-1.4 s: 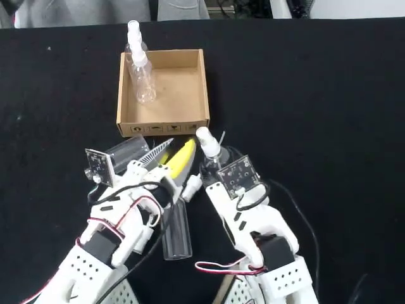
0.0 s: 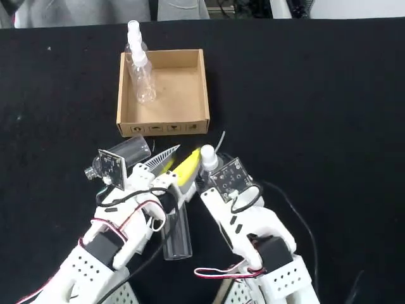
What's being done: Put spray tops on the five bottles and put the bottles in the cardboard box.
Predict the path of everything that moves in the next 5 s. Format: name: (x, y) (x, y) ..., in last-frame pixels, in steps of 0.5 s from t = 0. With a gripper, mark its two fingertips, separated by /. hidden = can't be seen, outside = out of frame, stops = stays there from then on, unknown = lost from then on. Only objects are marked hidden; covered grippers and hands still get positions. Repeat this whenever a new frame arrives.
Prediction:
clear bottle with white spray top: (211, 172) (213, 171) (216, 168) (217, 167) (217, 165) (218, 163) (228, 143) (237, 133) (202, 112) (173, 101) (160, 84)
left gripper: (180, 145)/(199, 148) (143, 127)/(163, 125) (100, 122)/(119, 116) (71, 129)/(88, 122) (58, 132)/(69, 127) (45, 135)/(51, 132) stops
right gripper: (196, 176)/(223, 156) (197, 172)/(225, 153) (201, 168)/(228, 152) (201, 168)/(229, 151) (201, 166)/(229, 149) (201, 163)/(230, 147) (206, 141)/(239, 123) (213, 127)/(250, 110) (179, 110)/(211, 88) (153, 99)/(180, 78) (140, 85)/(170, 70)

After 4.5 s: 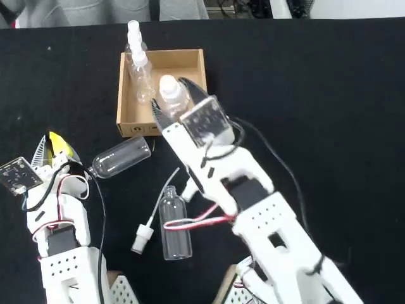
clear bottle with white spray top: (173, 101) (160, 84) (154, 80) (149, 88) (144, 96) (139, 100) (138, 101) (137, 101) (137, 101) (141, 99) (141, 98)
right gripper: (153, 99)/(180, 78) (140, 85)/(170, 70) (134, 83)/(163, 70) (130, 88)/(159, 76) (126, 94)/(155, 83) (121, 98)/(151, 88) (119, 99)/(149, 90) (119, 99)/(149, 90) (119, 99)/(149, 90) (123, 98)/(155, 91) (125, 102)/(159, 93)

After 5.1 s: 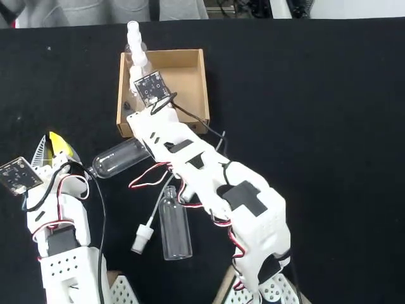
right gripper: (125, 103)/(159, 93) (128, 105)/(164, 95) (137, 108)/(173, 97) (148, 110)/(184, 100) (154, 144)/(189, 134) (157, 185)/(193, 177) (159, 210)/(194, 203) (157, 220)/(190, 212) (154, 223)/(186, 214) (152, 224)/(184, 213) (151, 224)/(181, 213)

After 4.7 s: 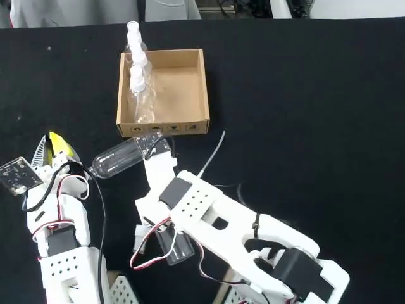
clear uncapped bottle: (170, 229) (166, 229) (182, 243) (188, 247) (192, 247) (196, 248) (196, 248) (195, 244) (188, 233) (178, 220) (177, 216)
right gripper: (152, 224)/(184, 213) (150, 223)/(179, 213) (163, 232)/(193, 222) (168, 233)/(197, 223) (172, 234)/(201, 224) (176, 236)/(204, 225) (176, 237)/(203, 225) (175, 237)/(199, 222) (169, 230)/(190, 212) (161, 219)/(180, 199) (160, 216)/(179, 196)

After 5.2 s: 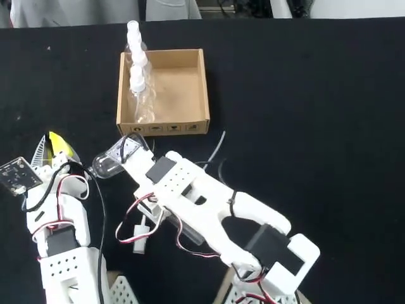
clear uncapped bottle: (177, 217) (177, 219) (178, 223) (185, 214) (193, 205) (203, 192) (217, 176) (229, 170) (252, 159) (260, 157) (266, 154)
left gripper: (45, 135)/(51, 132) (45, 135)/(51, 132) (45, 135)/(51, 132) (47, 137)/(53, 133) (49, 138)/(55, 135) (59, 147)/(72, 142) (82, 162)/(109, 156) (109, 162)/(135, 163) (149, 174)/(172, 183) (163, 176)/(185, 186) (177, 178)/(199, 186)
right gripper: (160, 217)/(179, 196) (160, 219)/(179, 198) (161, 222)/(180, 201) (169, 213)/(190, 196) (176, 205)/(200, 190) (187, 193)/(213, 181) (202, 176)/(230, 168) (215, 167)/(243, 163) (239, 154)/(267, 157) (247, 149)/(275, 155) (255, 144)/(282, 153)

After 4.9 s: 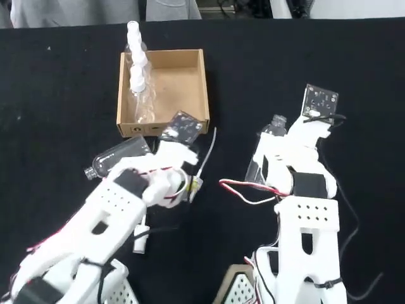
white spray top with tube: (200, 171) hidden hidden hidden hidden hidden (178, 174) (154, 170) (143, 161) (95, 170) (63, 189)
left gripper: (175, 178)/(197, 186) (185, 179)/(207, 187) (187, 181)/(203, 188) (189, 184)/(200, 189) (183, 185)/(195, 190) (179, 185)/(190, 190) (171, 186)/(184, 188) (151, 186)/(163, 183) (146, 178)/(158, 171) (104, 186)/(113, 178) (74, 200)/(80, 190)

